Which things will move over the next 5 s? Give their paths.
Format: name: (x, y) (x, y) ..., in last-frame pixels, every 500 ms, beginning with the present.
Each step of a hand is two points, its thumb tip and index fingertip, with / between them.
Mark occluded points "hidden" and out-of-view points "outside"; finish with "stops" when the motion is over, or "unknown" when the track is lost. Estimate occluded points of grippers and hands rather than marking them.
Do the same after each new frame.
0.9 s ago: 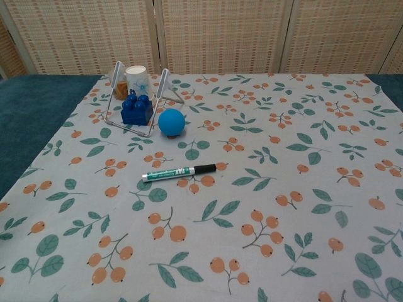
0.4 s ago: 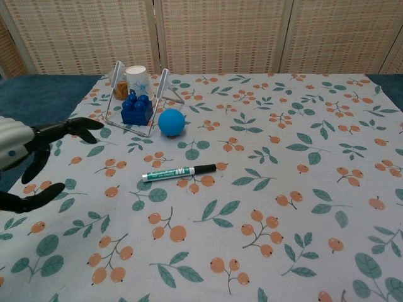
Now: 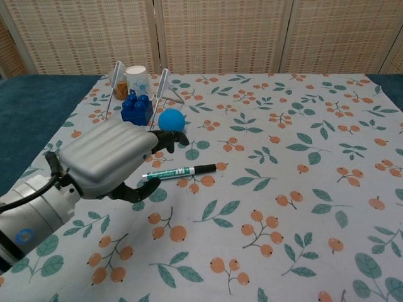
left robot hand: (157, 181)/(138, 171) (165, 182)/(154, 170) (163, 181)/(157, 171) (157, 181)/(153, 172) (156, 175)/(151, 166) (158, 176)/(154, 166) (149, 177)/(145, 166) (148, 180)/(144, 169) (151, 181)/(146, 170) stops
right robot hand: outside outside outside outside outside (280, 177)/(266, 154) (237, 180)/(225, 159) (220, 177)/(211, 157) (214, 180)/(206, 162) (210, 184)/(206, 169) (211, 182)/(207, 167)

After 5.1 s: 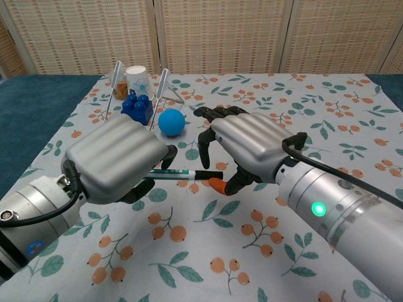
green and white marker: (172, 174) (173, 174) (174, 175) (174, 174) (173, 172) (174, 167) (173, 162) (151, 162) (128, 173) (125, 176) (163, 189)
black marker cap: (209, 176) (210, 176) (212, 176) (211, 177) (210, 175) (212, 170) (216, 165) (228, 159) (246, 171) (244, 182) (243, 179)
left robot hand: (152, 182)/(147, 171) (152, 181)/(148, 170) (154, 182)/(150, 171) (154, 180)/(150, 169) (154, 178)/(150, 167) (156, 172)/(151, 161) (157, 166)/(151, 155) (150, 162)/(143, 153) (137, 178)/(132, 166) (135, 178)/(133, 169) (130, 171)/(101, 161)
right robot hand: (211, 182)/(207, 167) (209, 184)/(203, 168) (210, 183)/(205, 169) (209, 183)/(206, 169) (208, 182)/(207, 168) (209, 177)/(208, 163) (214, 171)/(212, 158) (228, 165)/(226, 152) (246, 177)/(244, 165) (254, 180)/(238, 155) (261, 173)/(249, 137)

